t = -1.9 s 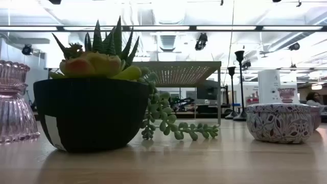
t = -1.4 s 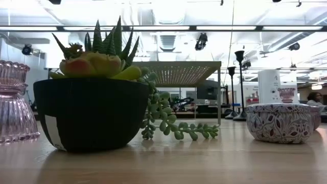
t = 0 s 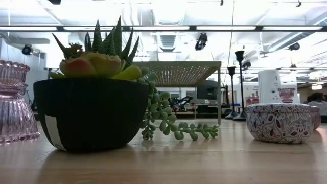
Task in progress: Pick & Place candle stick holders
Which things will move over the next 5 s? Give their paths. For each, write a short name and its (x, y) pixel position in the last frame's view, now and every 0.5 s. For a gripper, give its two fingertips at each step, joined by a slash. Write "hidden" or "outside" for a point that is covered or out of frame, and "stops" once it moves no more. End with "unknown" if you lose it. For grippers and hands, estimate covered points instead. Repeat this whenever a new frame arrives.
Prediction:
robot's right gripper: outside outside outside (220, 16)/(221, 16) (248, 10)/(249, 10) (266, 39)/(267, 39) (256, 67)/(257, 67) (255, 70)/(256, 70) (251, 72)/(254, 73) (244, 75)/(247, 78) (242, 74)/(246, 76)

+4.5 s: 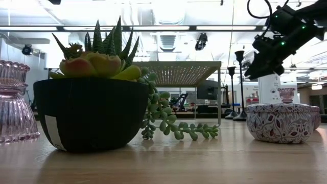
tall black candlestick holder: (242, 87) (241, 87) (240, 87) (240, 87) (239, 83) (234, 75) (214, 43) (194, 12) (166, 15) (169, 27) (168, 37)
robot's right gripper: (244, 75)/(247, 78) (242, 74)/(246, 76) (239, 70)/(243, 72) (239, 73)/(242, 75) (234, 73)/(236, 75) (230, 56)/(230, 57) outside outside outside (161, 10)/(161, 10) (161, 18)/(161, 18)

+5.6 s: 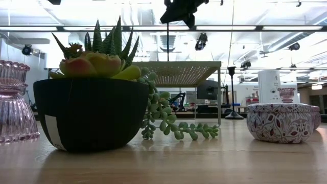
short black candlestick holder: (233, 94) (233, 94) (233, 94) (233, 94) (233, 94) (233, 94) (233, 94) (233, 94) (231, 90) (224, 60) (206, 38)
robot's right gripper: (161, 23)/(161, 23) (161, 24)/(163, 28) (165, 14)/(168, 21) (203, 9)/(205, 15) (234, 39)/(239, 41) (234, 65)/(241, 66) (231, 76)/(241, 78) (226, 87)/(236, 88) (228, 86)/(231, 86) (221, 56)/(221, 56) (200, 25)/(200, 25)

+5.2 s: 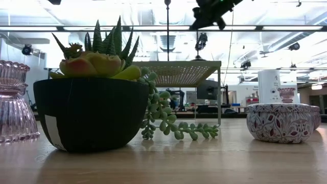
short black candlestick holder: (198, 36) (189, 45) (184, 53) (184, 54) stops
robot's right gripper: (192, 29)/(192, 29) (181, 38)/(181, 38) (178, 43)/(178, 43) (178, 46)/(178, 46) (178, 46)/(178, 46) (178, 47)/(180, 48) (182, 47)/(187, 50) (204, 40)/(207, 42) (240, 21)/(241, 23) (279, 16)/(279, 17) (299, 22)/(299, 23)

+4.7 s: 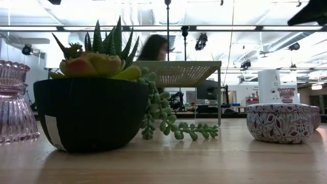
robot's left gripper: outside outside outside outside (86, 34)/(86, 32) (79, 53)/(82, 51) (78, 72)/(84, 71) (82, 81)/(89, 81) (87, 84)/(94, 85) (93, 87)/(100, 88) (101, 85)/(103, 85)
robot's right gripper: (288, 24)/(288, 24) (299, 21)/(299, 22) (293, 26)/(293, 26) stops

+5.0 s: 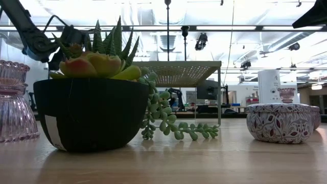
short black candlestick holder: hidden (103, 48) (132, 30) (139, 38) (147, 46) (154, 54) stops
robot's left gripper: (101, 85)/(103, 85) (118, 53)/(118, 53) (139, 20)/(139, 20) (152, 32)/(152, 32) (157, 37)/(157, 37) (161, 43)/(161, 43) (160, 46)/(160, 46) (160, 46)/(160, 46) (160, 46)/(160, 45) (160, 47)/(160, 44) (151, 48)/(151, 44)

